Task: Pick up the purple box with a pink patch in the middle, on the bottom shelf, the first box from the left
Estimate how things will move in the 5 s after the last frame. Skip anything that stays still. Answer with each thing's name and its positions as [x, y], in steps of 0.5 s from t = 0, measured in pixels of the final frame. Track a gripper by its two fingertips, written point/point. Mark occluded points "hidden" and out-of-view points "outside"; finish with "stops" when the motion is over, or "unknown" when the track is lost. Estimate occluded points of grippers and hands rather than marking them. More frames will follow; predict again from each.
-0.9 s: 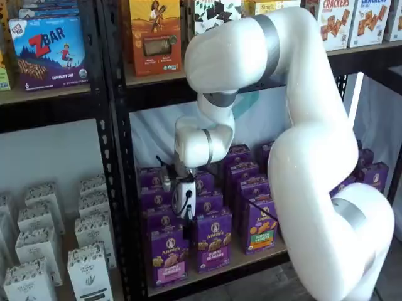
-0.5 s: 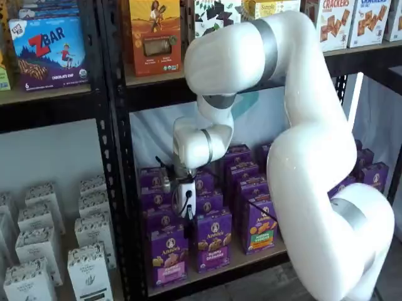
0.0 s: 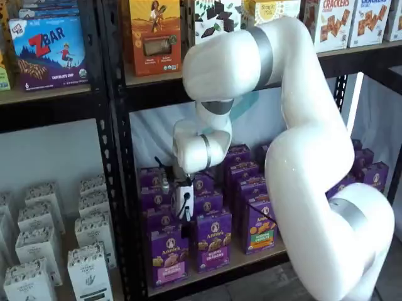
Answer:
white gripper with black fingers: [185, 238]/[178, 224] [184, 241]/[177, 227] [183, 244]/[176, 230] [181, 248]/[174, 234] [180, 250]/[174, 236] [180, 253]/[173, 239] [179, 252]/[175, 242] stops

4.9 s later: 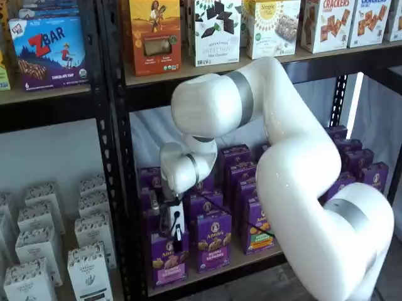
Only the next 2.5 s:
purple box with pink patch: [169, 258] [170, 259] [171, 260] [178, 261] [185, 261] [192, 259]
white gripper with black fingers: [178, 252]/[175, 244] [178, 251]/[175, 243] [180, 253]/[177, 245] [187, 252]/[183, 244] [195, 251]/[191, 243] [202, 248]/[198, 240]

